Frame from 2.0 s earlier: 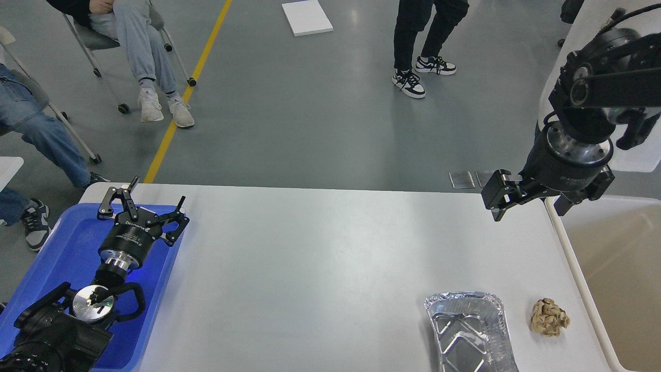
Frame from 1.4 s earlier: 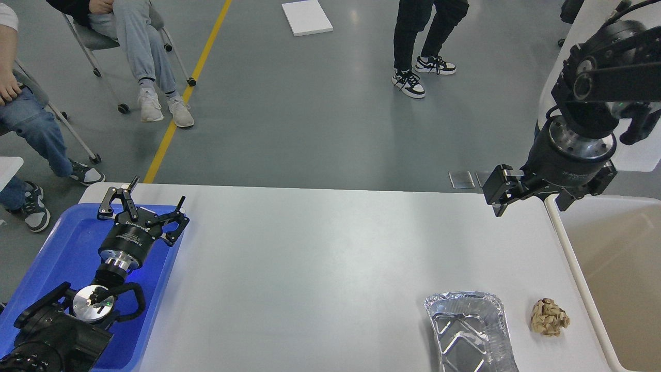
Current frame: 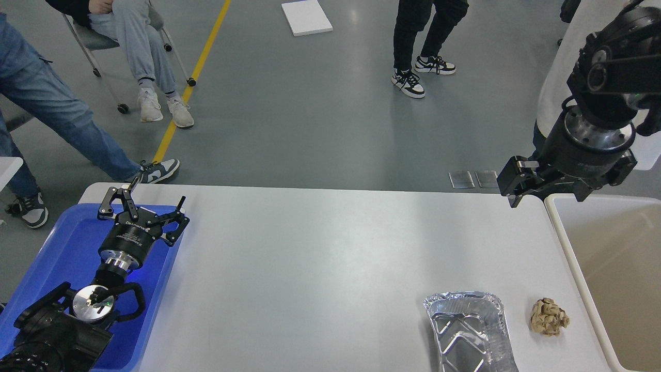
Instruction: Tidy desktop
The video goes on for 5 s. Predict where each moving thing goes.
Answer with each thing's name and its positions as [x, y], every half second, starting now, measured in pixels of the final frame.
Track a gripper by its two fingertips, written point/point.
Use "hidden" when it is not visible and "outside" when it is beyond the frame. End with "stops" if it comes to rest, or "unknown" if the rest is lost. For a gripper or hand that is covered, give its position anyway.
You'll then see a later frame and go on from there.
robot's right gripper: [503, 193]/[561, 189] [499, 213]/[558, 209] [505, 225]/[563, 226] [511, 268]/[566, 275] [509, 286]/[560, 297] [500, 333]/[549, 344] [490, 339]/[537, 353] [491, 331]/[537, 346] [493, 328]/[539, 340] [492, 346]/[538, 351] [480, 337]/[524, 342]

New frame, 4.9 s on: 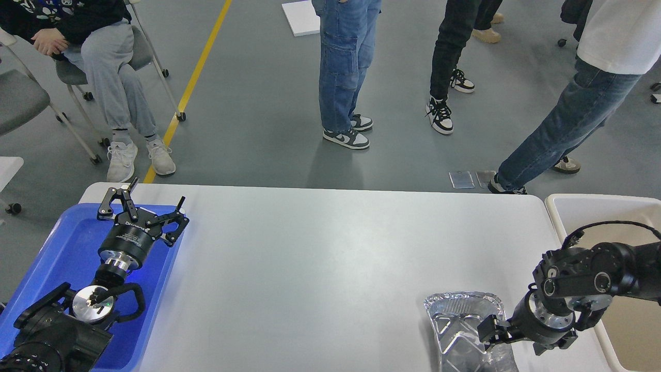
aluminum foil tray: [471, 337] [471, 337] [471, 337] [471, 337] [475, 338] [479, 329] [503, 307] [526, 233] [542, 163] [551, 149] [583, 174]
robot's right gripper: [481, 338]/[525, 343] [478, 335]/[522, 341] [479, 338]/[516, 344] [498, 356]/[498, 356] [495, 360]/[495, 360] [500, 342]/[500, 342] [524, 314]/[524, 314] [552, 233]/[552, 233] [566, 159]/[566, 159] [575, 154]/[575, 154] [599, 192]/[599, 192]

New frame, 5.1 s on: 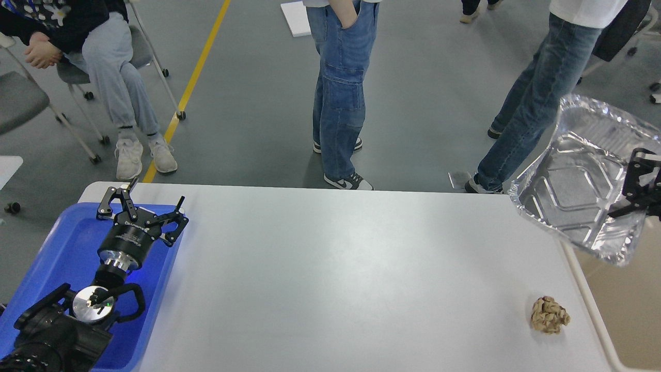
aluminum foil tray: [590, 179] [605, 193] [624, 213] [641, 232] [651, 250] [655, 265] [654, 269] [653, 267] hidden hidden hidden
robot's right gripper: [604, 199]/[604, 199] [615, 218]/[615, 218] [653, 237]/[653, 237] outside outside outside outside outside outside outside outside

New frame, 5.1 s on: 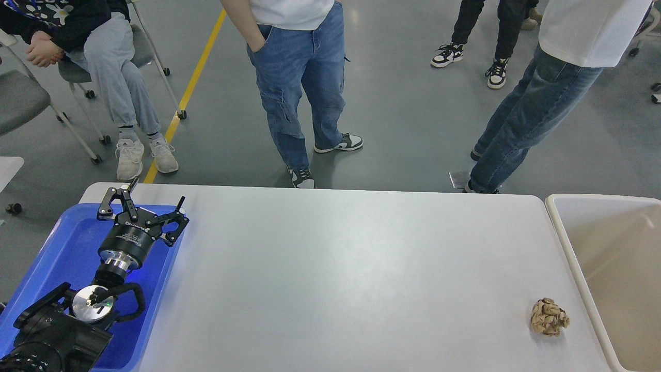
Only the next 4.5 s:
robot's right gripper: outside outside [623, 187]/[648, 226] [570, 163]/[608, 193] [543, 143]/[595, 154] [511, 154]/[567, 149] [486, 177]/[542, 180] [483, 182]/[540, 186] stops

